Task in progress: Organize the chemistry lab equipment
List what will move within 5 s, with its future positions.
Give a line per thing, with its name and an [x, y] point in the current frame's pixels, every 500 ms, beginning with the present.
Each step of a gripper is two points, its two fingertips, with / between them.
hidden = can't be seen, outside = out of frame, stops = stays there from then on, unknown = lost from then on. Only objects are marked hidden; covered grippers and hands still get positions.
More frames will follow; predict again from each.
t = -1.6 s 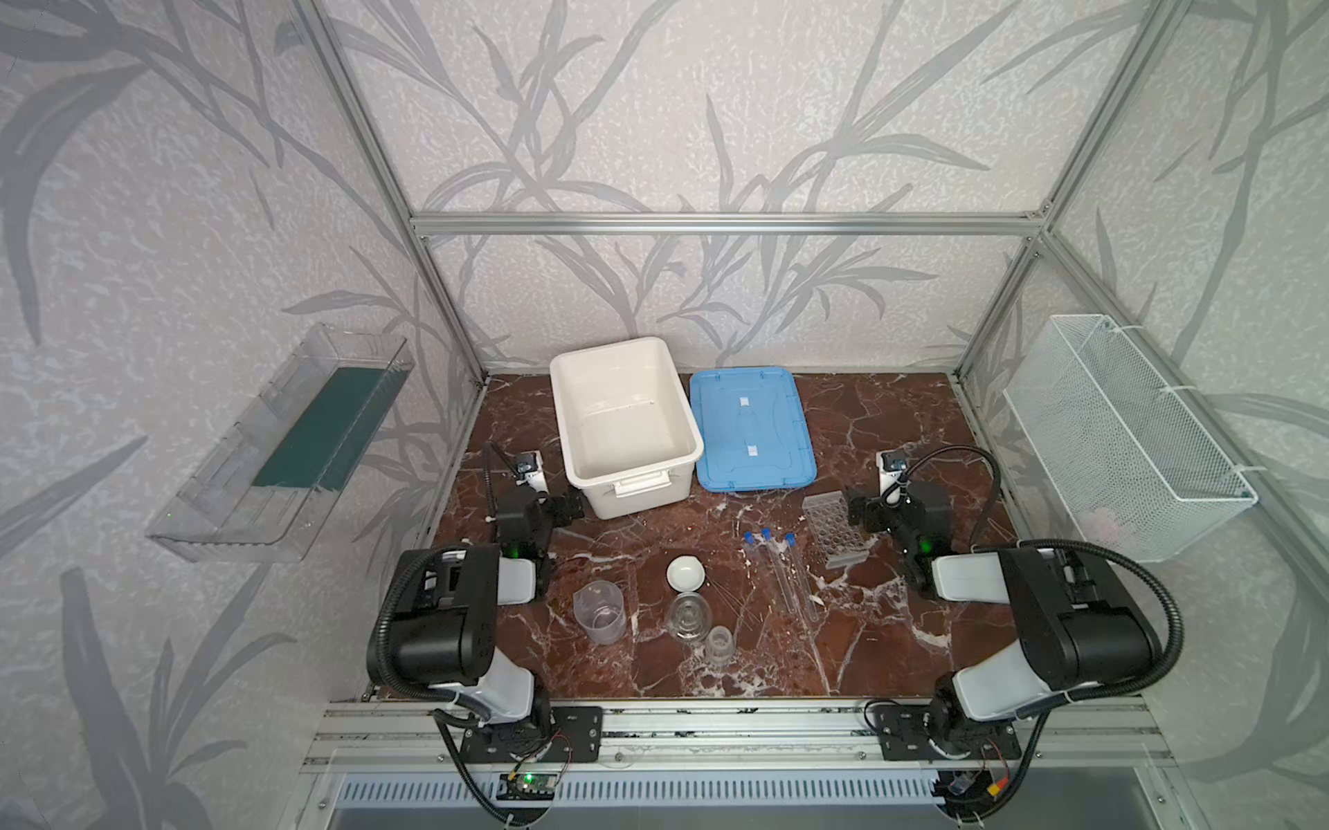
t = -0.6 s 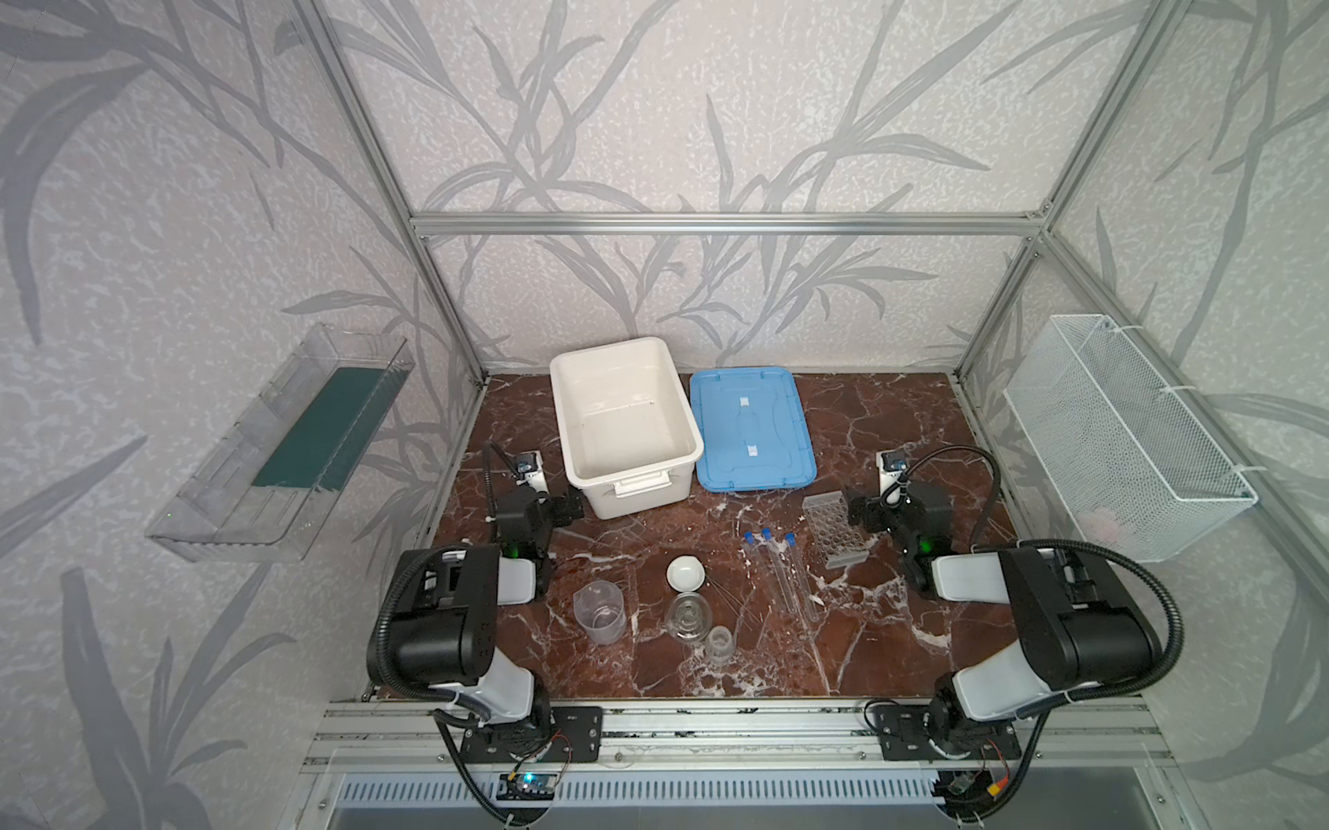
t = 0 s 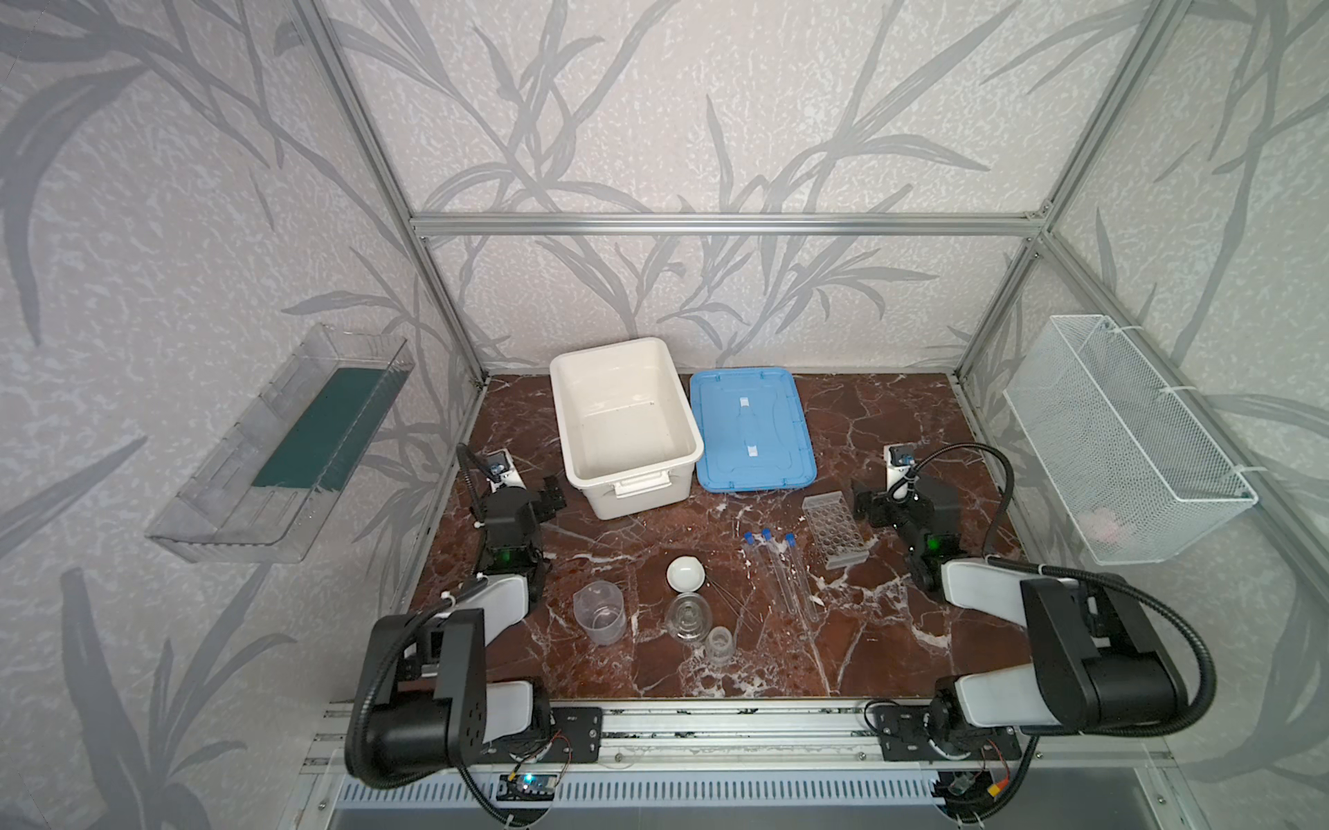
blue-capped test tube: [752, 575] [752, 575] [752, 575] [752, 575] [752, 575] [752, 575] [752, 575] [752, 575] hidden hidden [768, 524]
robot's left gripper: [493, 487]/[544, 470] [486, 485]/[529, 448] [612, 479]/[663, 465] [724, 521]/[780, 525] [751, 558]/[783, 562] [750, 567]/[772, 571] [746, 566]/[762, 569] [748, 589]/[762, 592] [749, 597]/[760, 599] [750, 586]/[756, 586] [761, 544]/[768, 545]
robot's right gripper: [854, 481]/[904, 474] [868, 452]/[919, 457] [840, 477]/[881, 480] [832, 501]/[872, 504] [840, 510]/[880, 518] [841, 514]/[882, 523] [842, 516]/[882, 526] [842, 516]/[882, 526] [842, 516]/[882, 527] [842, 518]/[883, 528] [821, 507]/[857, 514]

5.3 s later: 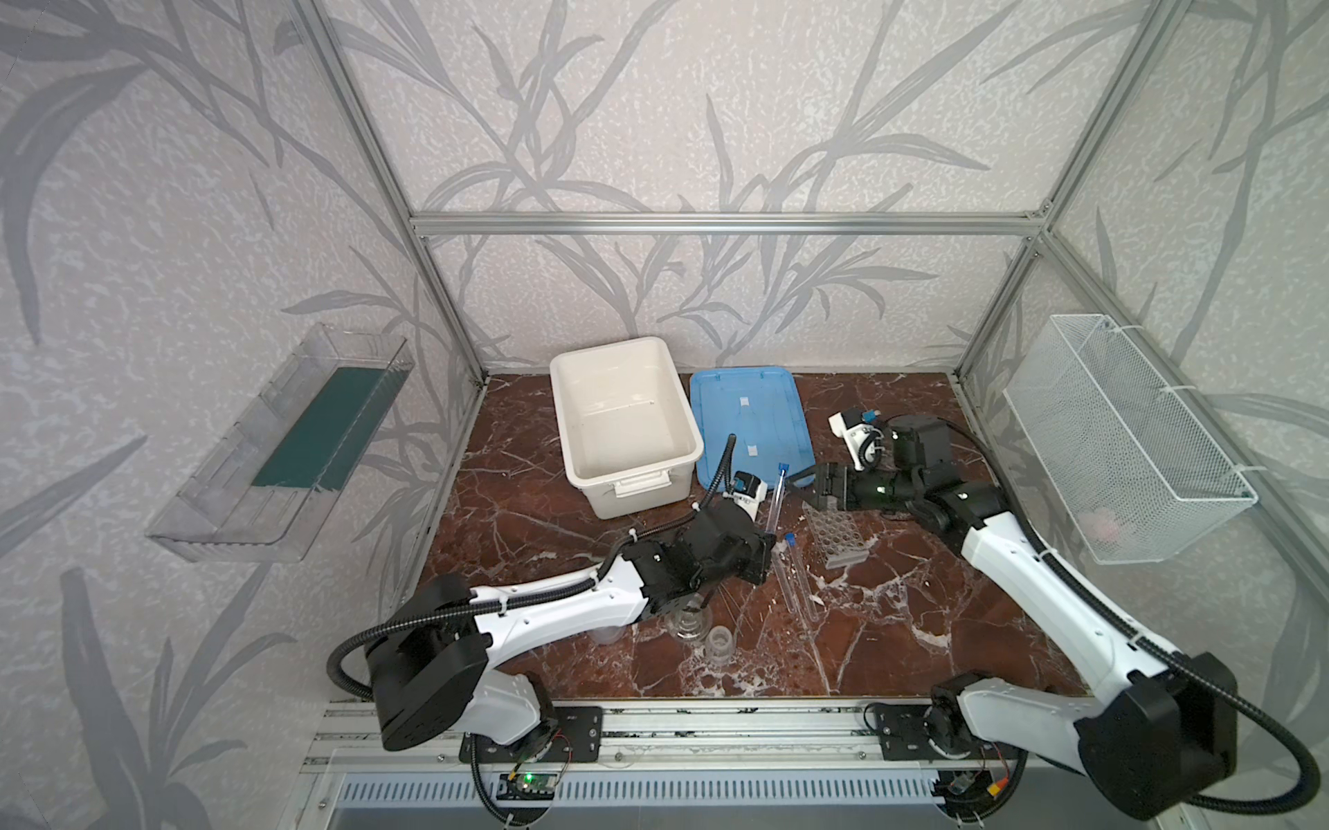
blue-capped test tube: [775, 504] [777, 508] [779, 510] [791, 509] [833, 490] [843, 484] stops
robot's left gripper: [768, 538]/[775, 540] [771, 539]/[777, 541] [773, 541]/[780, 543] [760, 531]/[804, 548] [788, 496]/[841, 497] [787, 506]/[835, 501] [782, 522]/[830, 518] [775, 530]/[824, 527] [756, 542]/[805, 542] [753, 569]/[789, 571] [758, 577]/[785, 581]
robot's right gripper: [785, 484]/[815, 484] [769, 473]/[788, 474] [774, 475]/[782, 475] [783, 479]/[789, 479] [838, 450]/[847, 449] [849, 437]/[858, 436] [849, 441]/[858, 441] [847, 450]/[857, 449] [832, 458]/[874, 458] [870, 457]/[927, 461] [861, 514]/[914, 516]

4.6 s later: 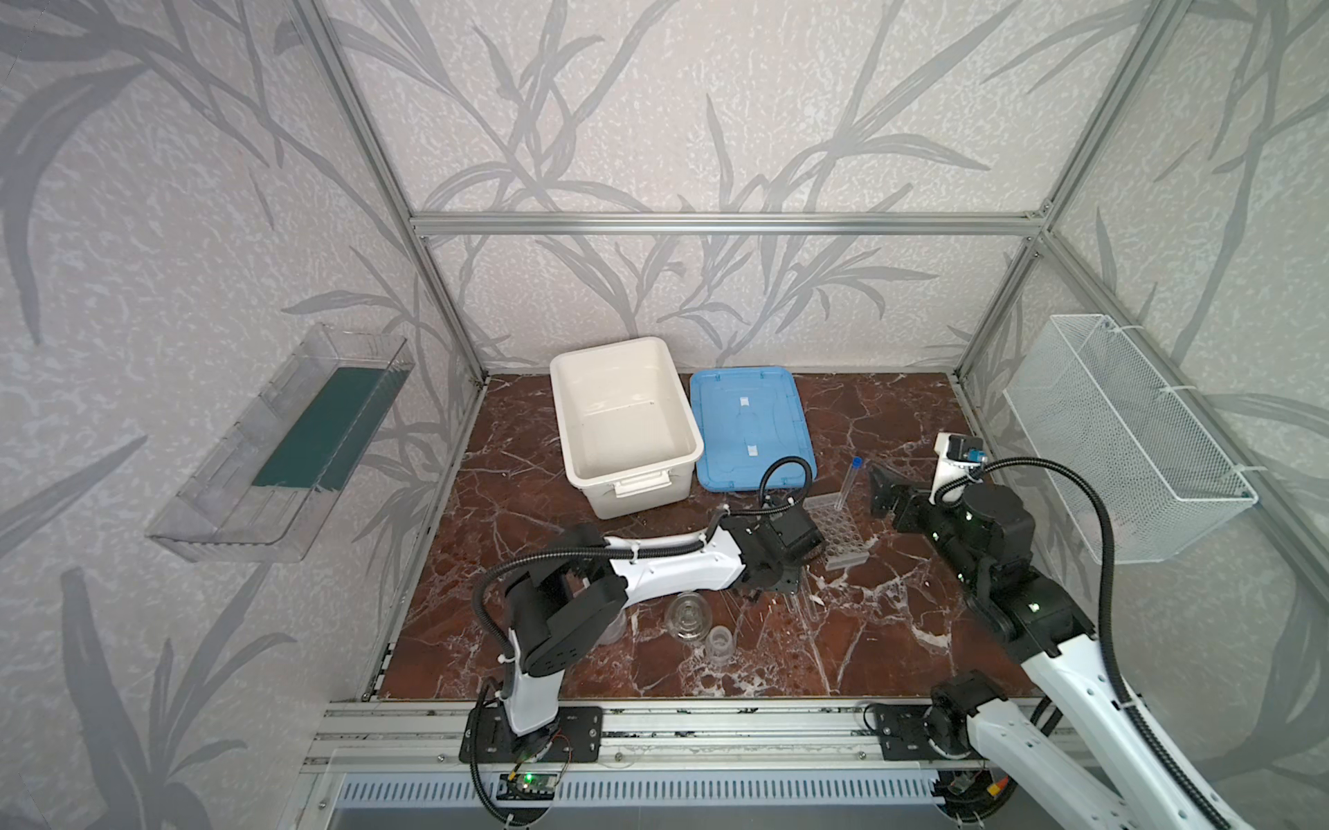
robot's left gripper: [757, 571]/[790, 574] [758, 577]/[784, 581] [759, 576]/[792, 581] [758, 577]/[776, 579] [756, 593]/[774, 595] [755, 592]/[767, 593] [755, 575]/[765, 576] [747, 574]/[772, 578] [761, 590]/[778, 595] [757, 597]/[767, 600] [750, 593]/[757, 595]
robot's right gripper: [872, 469]/[929, 473] [860, 516]/[913, 519] [861, 520]/[914, 524] [857, 530]/[909, 533] [849, 536]/[898, 538] [849, 538]/[899, 539] [845, 534]/[892, 536] stops

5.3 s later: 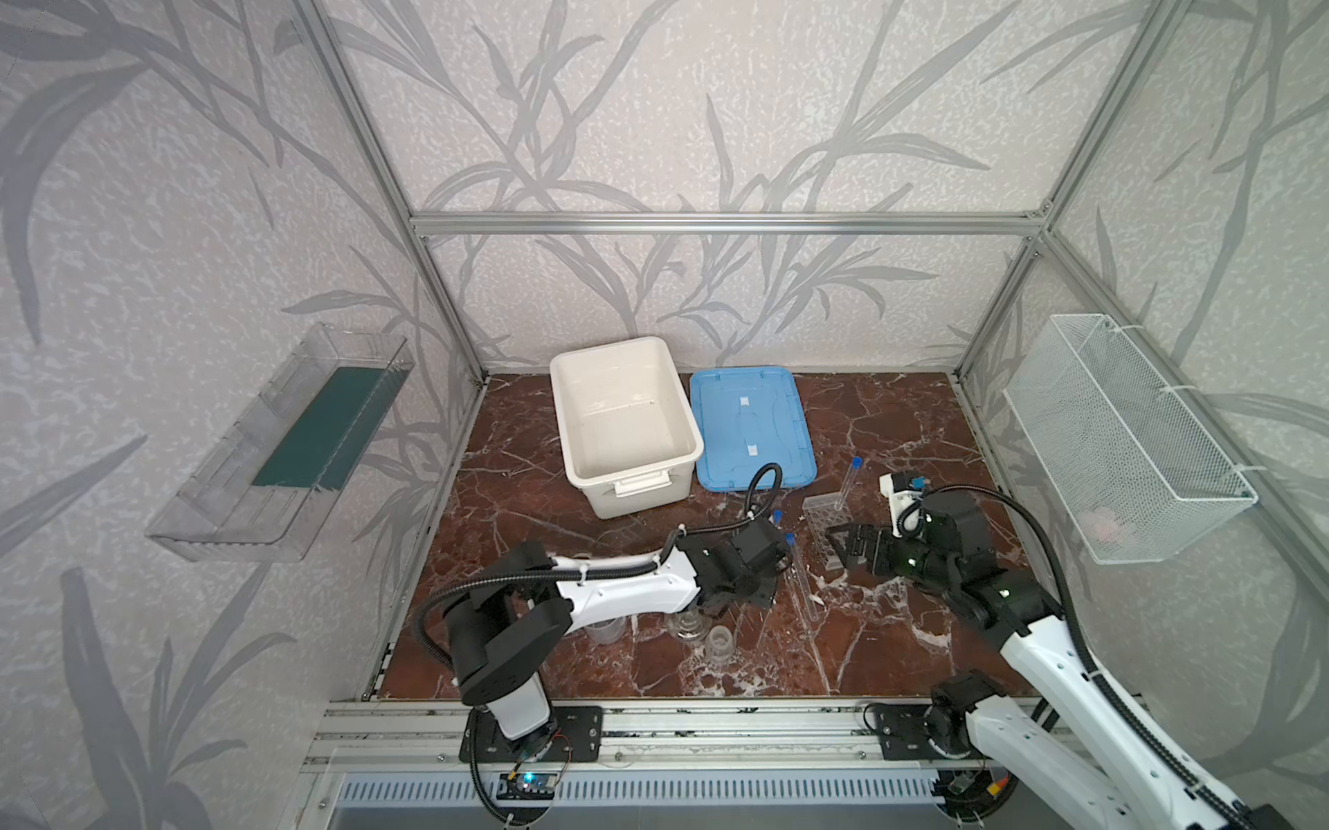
blue-capped test tube: [775, 548] [785, 542] [789, 539] [791, 539] [791, 539] [816, 529] [849, 510] stops
robot's left gripper: [758, 579]/[765, 581] [774, 575]/[780, 579] [779, 572]/[786, 576] [779, 572]/[786, 576] [778, 572]/[789, 578] [776, 550]/[824, 568] [792, 538]/[842, 542] [796, 542]/[847, 543] stops
robot's right gripper: [827, 533]/[870, 536] [797, 511]/[825, 517] [790, 506]/[806, 510] [789, 505]/[798, 508] [790, 510]/[796, 512] [815, 498]/[822, 499] [856, 474]/[865, 474] [867, 463]/[876, 463] [864, 465]/[873, 464] stops

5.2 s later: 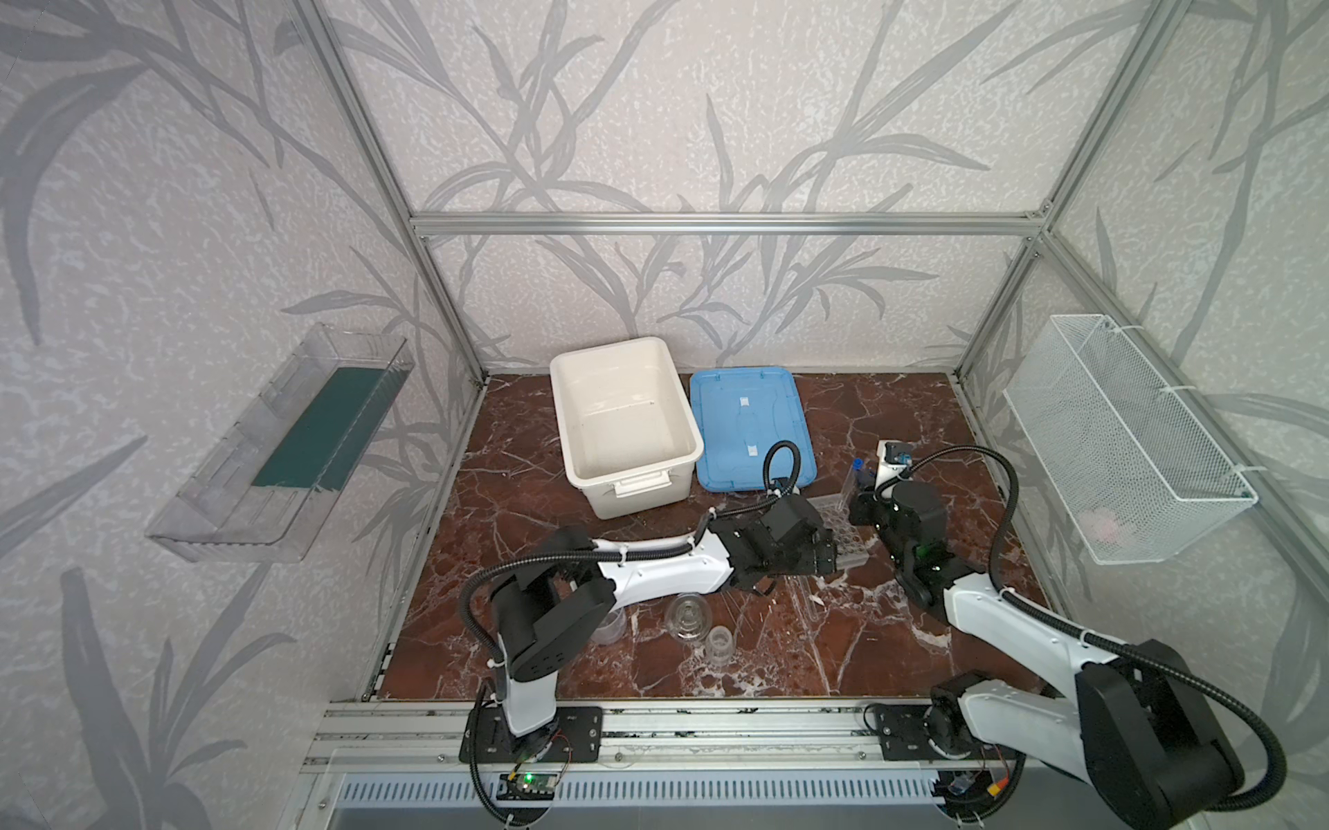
blue-capped test tube: [800, 579] [800, 579] [800, 579] [800, 579] [800, 579] [800, 579] [797, 581] hidden hidden [789, 535] [792, 535]
robot's left gripper: [784, 553]/[835, 551] [777, 560]/[826, 562] [782, 577]/[818, 583] [781, 585]/[806, 590] [780, 581]/[813, 588] [775, 583]/[798, 589] [767, 596]/[782, 601] [766, 606]/[778, 610] [766, 601]/[773, 603] [776, 577]/[782, 579] [781, 567]/[787, 569]
robot's right gripper: [859, 473]/[872, 473] [853, 469]/[906, 475] [889, 476]/[947, 485] [866, 529]/[917, 538] [862, 542]/[911, 551] [861, 548]/[911, 558] [849, 554]/[896, 562] [848, 553]/[894, 561] [846, 553]/[893, 561] [827, 543]/[865, 550] [804, 514]/[830, 520]

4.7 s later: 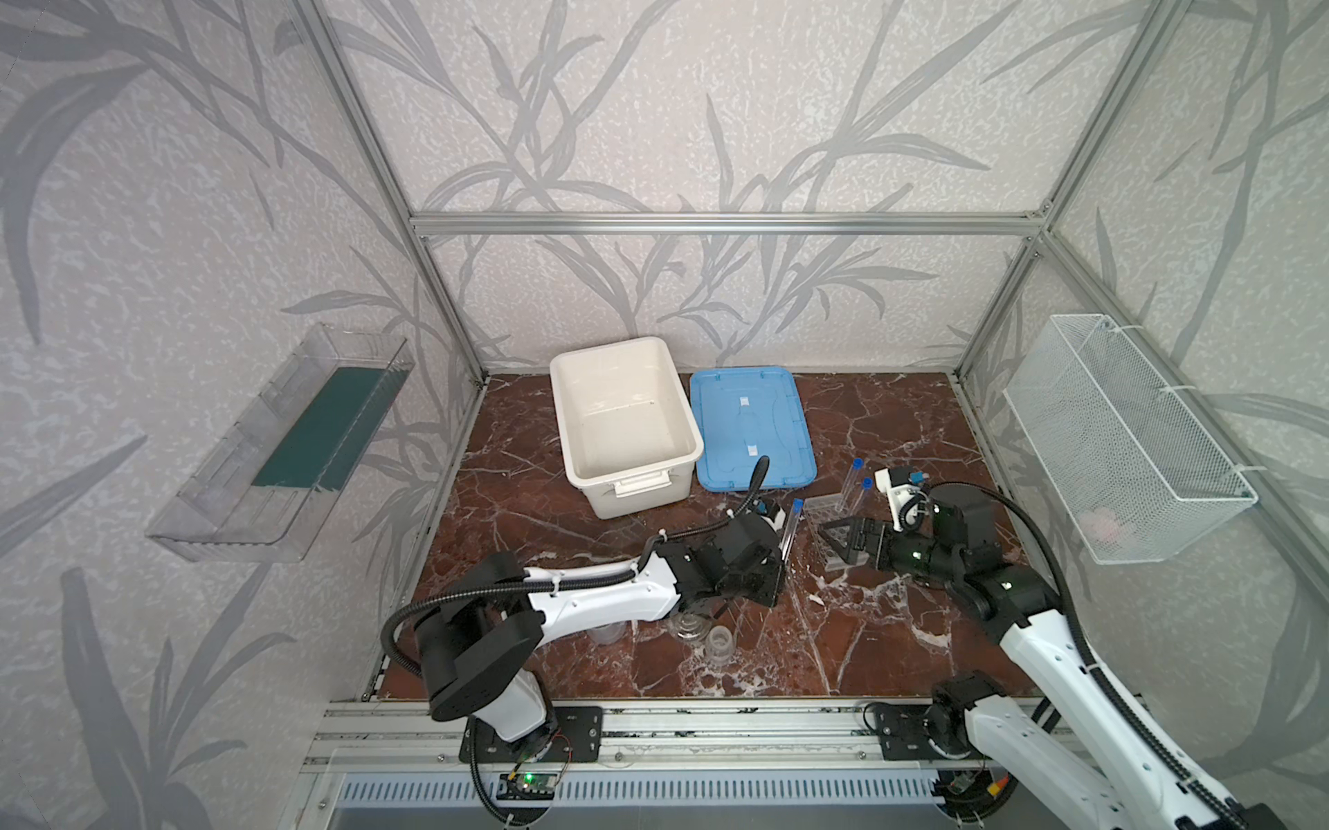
blue-capped test tube: [789, 535] [793, 534] [797, 533] [815, 530] [844, 526] [867, 522] [872, 519] [866, 523] stops
robot's left gripper: [777, 573]/[783, 575] [787, 566]/[792, 569] [789, 568]/[794, 570] [786, 566]/[797, 572] [784, 551]/[830, 569] [802, 541]/[851, 550] [799, 555]/[849, 559] [800, 559]/[850, 562] [800, 559]/[850, 562] [793, 554]/[844, 557] [741, 508]/[795, 517]
robot's right gripper: [820, 529]/[855, 535] [796, 504]/[815, 509] [794, 499]/[802, 501] [796, 500]/[801, 501] [836, 487]/[843, 487] [879, 486]/[889, 485] [882, 480]/[892, 480] [878, 482]/[887, 482] [872, 489]/[883, 489] [865, 486]/[906, 490] [874, 474]/[929, 480]

